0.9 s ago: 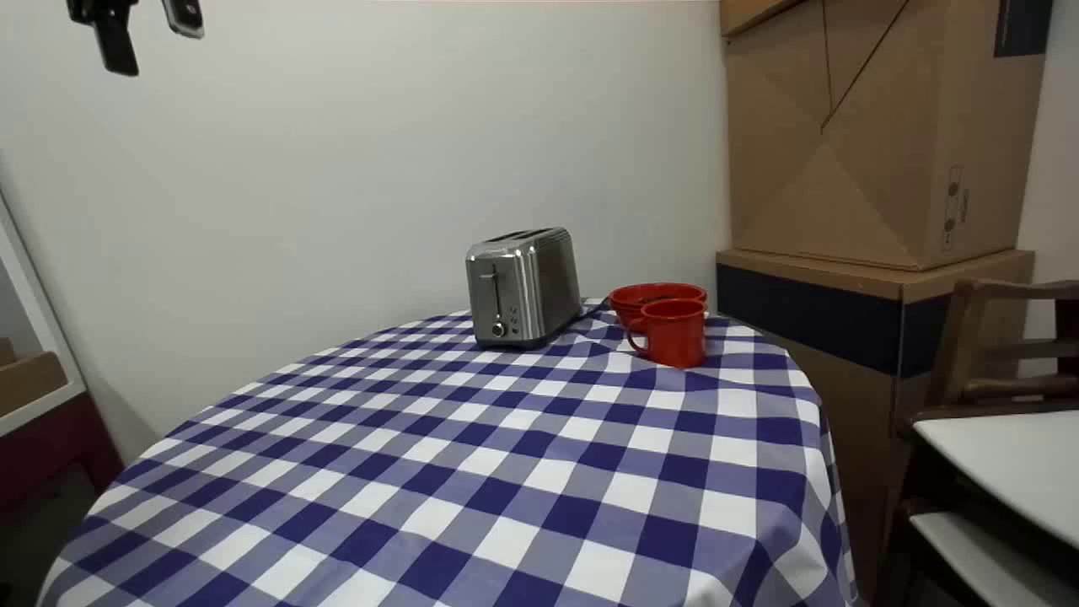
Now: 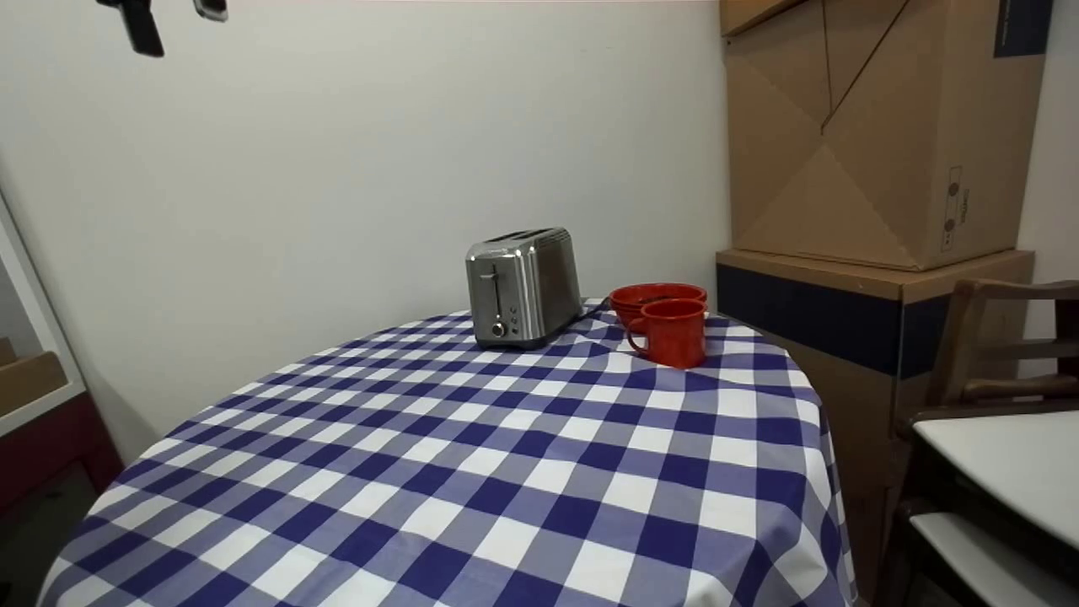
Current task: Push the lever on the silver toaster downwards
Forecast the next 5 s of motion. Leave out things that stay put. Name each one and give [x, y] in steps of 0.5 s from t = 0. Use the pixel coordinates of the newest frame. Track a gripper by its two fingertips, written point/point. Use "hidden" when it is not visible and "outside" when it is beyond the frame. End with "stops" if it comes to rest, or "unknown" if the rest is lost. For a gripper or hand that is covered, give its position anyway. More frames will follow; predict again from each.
toaster lever: [487, 277] [487, 277] [487, 277] [487, 277] [487, 277] [487, 277] [487, 277] [487, 277] [489, 285] [492, 307] [492, 313]
gripper: [221, 19]/[163, 54] outside/[236, 17] [378, 19]/[331, 44] [433, 88]/[393, 105] [459, 147]/[443, 153] [465, 184]/[464, 184] [474, 229]/[473, 229] [481, 260]/[480, 260] [492, 280]/[491, 281] [494, 307]/[493, 307] [494, 313]/[493, 313]

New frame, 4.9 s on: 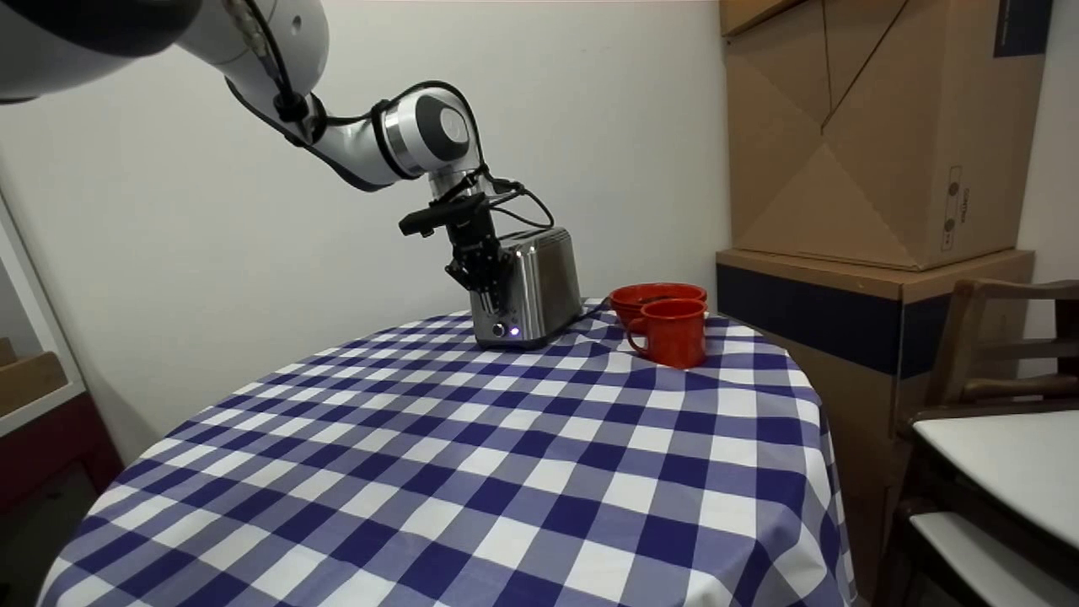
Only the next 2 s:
gripper: [494, 313]/[493, 313] [492, 309]/[491, 309] [475, 254]/[474, 255] [452, 211]/[443, 214] [425, 199]/[390, 211]

